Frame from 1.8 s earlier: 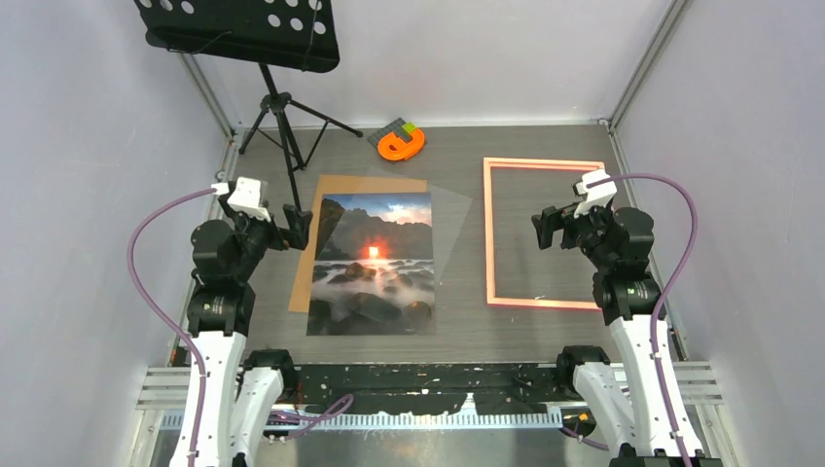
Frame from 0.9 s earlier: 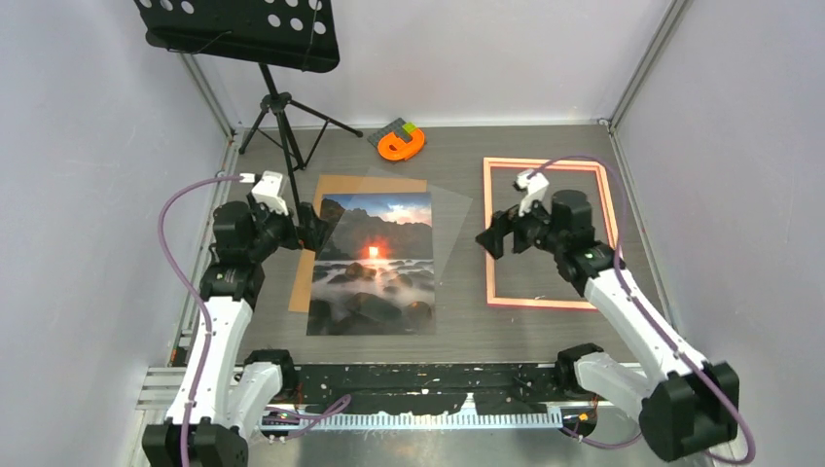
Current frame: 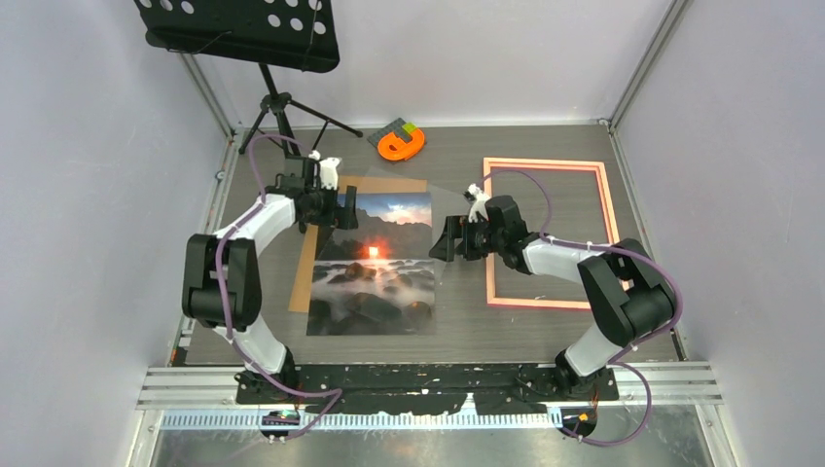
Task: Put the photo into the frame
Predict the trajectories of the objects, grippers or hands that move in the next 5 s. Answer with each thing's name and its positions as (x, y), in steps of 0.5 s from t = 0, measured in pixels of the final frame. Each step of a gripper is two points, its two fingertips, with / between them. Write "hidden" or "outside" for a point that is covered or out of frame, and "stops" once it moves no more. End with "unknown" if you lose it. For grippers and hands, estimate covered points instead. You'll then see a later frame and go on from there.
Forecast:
clear plastic sheet: (396, 241) (396, 241) (396, 241) (396, 241) (396, 241) (396, 241) (398, 241) (402, 240) (416, 239) (429, 239) (433, 233)
robot's left gripper: (327, 220)/(357, 225) (336, 231)/(365, 231) (335, 232)/(365, 230) (330, 231)/(361, 228) (330, 233)/(361, 230) (332, 234)/(362, 230) (333, 239)/(363, 234) (334, 240)/(364, 234) (347, 241)/(376, 235) (356, 243)/(384, 238) (361, 244)/(388, 241)
robot's right gripper: (430, 253)/(454, 251) (433, 250)/(457, 251) (431, 248)/(453, 249) (430, 248)/(451, 249) (432, 246)/(452, 248) (433, 248)/(453, 250) (435, 246)/(453, 256) (438, 241)/(451, 254) (449, 234)/(458, 248) (450, 237)/(457, 249) (459, 238)/(459, 239)

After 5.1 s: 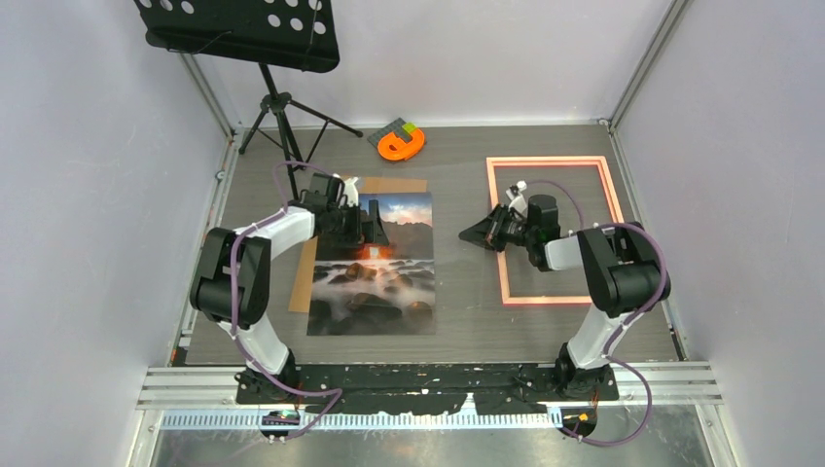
clear plastic sheet: (433, 232) (439, 220) (443, 214) (444, 213) (444, 213) (442, 213) (427, 222) (402, 231) (391, 232) (384, 225) (383, 212)
robot's left gripper: (360, 246)/(388, 243) (358, 213)/(385, 216) (370, 212)/(392, 211) (387, 209)/(399, 210) (401, 208)/(402, 208) (402, 210)/(402, 209) (398, 209)/(399, 209) (384, 223)/(384, 223) (369, 218)/(369, 218) (360, 210)/(360, 210) (358, 193)/(358, 192)
robot's right gripper: (461, 234)/(461, 235) (477, 218)/(477, 218) (481, 213)/(481, 213) (483, 212)/(483, 212) (483, 211)/(483, 211) (484, 212)/(484, 212) (482, 215)/(490, 218) (507, 215)/(529, 218) (492, 237)/(520, 236) (491, 252)/(511, 250) (482, 256)/(492, 256)

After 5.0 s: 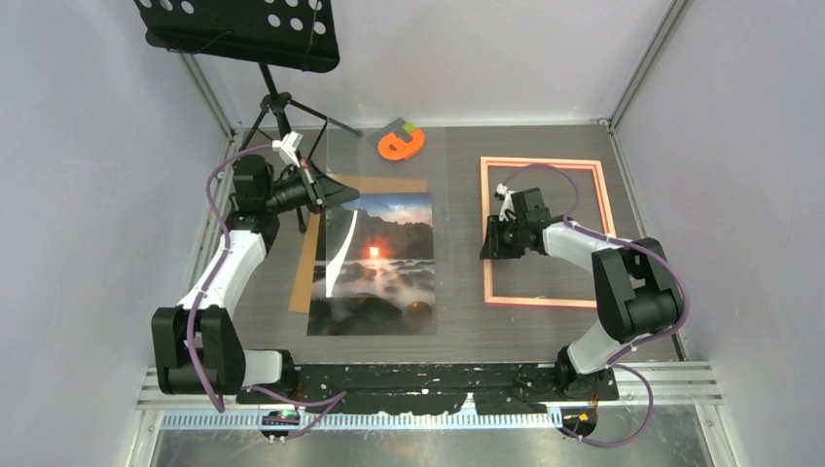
clear plastic sheet: (383, 212) (373, 203) (370, 199) (369, 196) (374, 194) (404, 199) (430, 202) (445, 201) (467, 207) (491, 213) (499, 212)
pink wooden picture frame: (549, 231) (518, 231) (507, 233) stops
robot's left gripper: (358, 192)/(358, 192) (344, 189)/(344, 189) (338, 186)/(338, 185) (338, 182)/(338, 182) (344, 178)/(344, 177) (387, 182)/(387, 182) (405, 180)/(405, 180) (416, 175)/(416, 175) (438, 174)/(438, 174) (464, 184)/(465, 183) (478, 184)/(478, 184)
robot's right gripper: (481, 256)/(491, 256) (457, 261)/(465, 261) (440, 264)/(447, 264) (433, 262)/(447, 265) (474, 221)/(503, 226) (543, 212)/(574, 217) (556, 230)/(580, 232) (561, 238)/(569, 239) (562, 242)/(569, 243) (556, 243)/(578, 248) (581, 236)/(603, 246)

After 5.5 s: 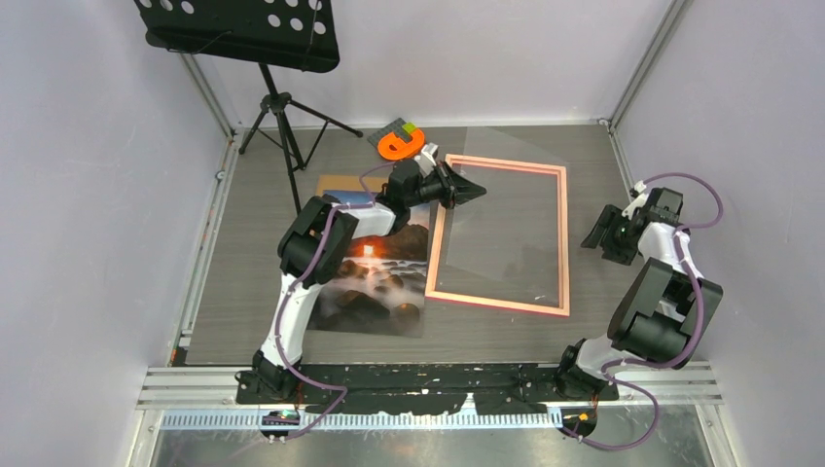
clear plastic sheet: (507, 212) (508, 212) (506, 215) (504, 218) (502, 221) stops
robot's left gripper: (485, 189)/(485, 189) (485, 189)/(485, 189) (484, 196)/(484, 196) (483, 199)/(483, 198) (480, 203)/(480, 203) (476, 205)/(476, 204) stops

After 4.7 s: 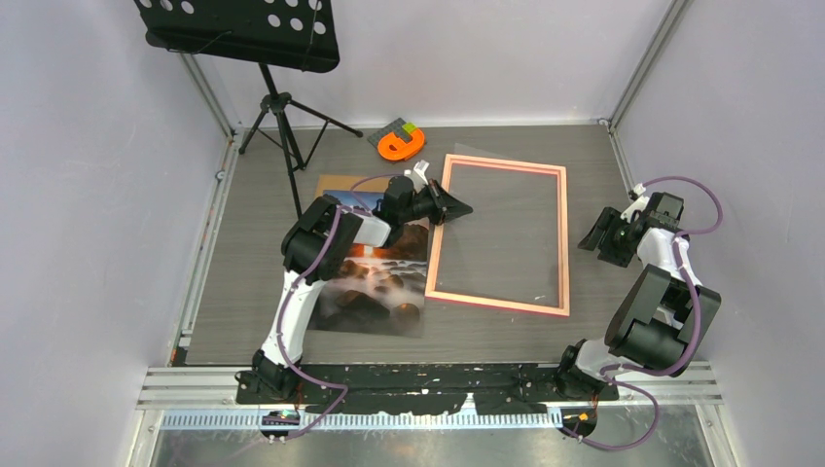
robot's right gripper: (581, 246)/(599, 256) (581, 246)/(599, 256) (581, 246)/(599, 256) (581, 246)/(599, 256) (580, 246)/(599, 256) (580, 246)/(599, 257) (580, 247)/(598, 258) (580, 248)/(598, 258) (580, 248)/(597, 258) (563, 251)/(577, 258) (563, 252)/(569, 255)

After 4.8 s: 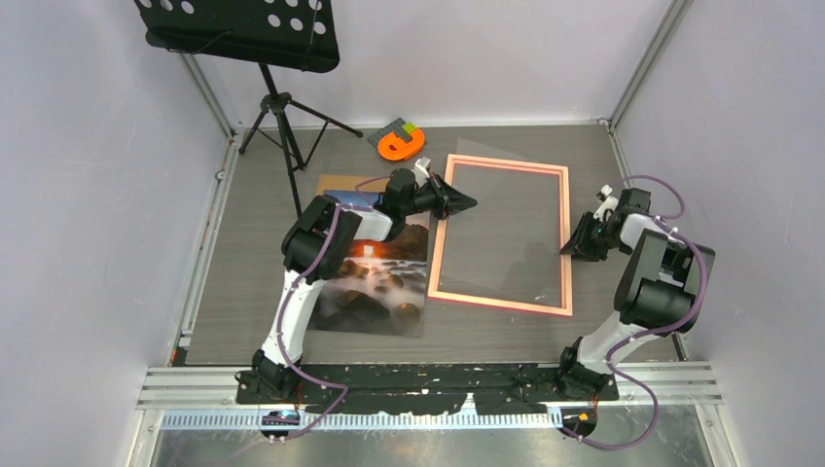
robot's left gripper: (477, 202)/(477, 201) (479, 198)/(479, 198) (479, 202)/(479, 202) (478, 206)/(478, 206) (476, 213)/(476, 213) (475, 217)/(475, 217) stops
robot's right gripper: (563, 252)/(570, 255) (562, 252)/(568, 254) (557, 249)/(569, 255) (556, 247)/(570, 255) (555, 247)/(570, 255) (555, 247)/(570, 255) (554, 247)/(570, 255) (552, 245)/(570, 254) (555, 237)/(578, 247) (529, 213)/(555, 214) (478, 215)/(501, 207)

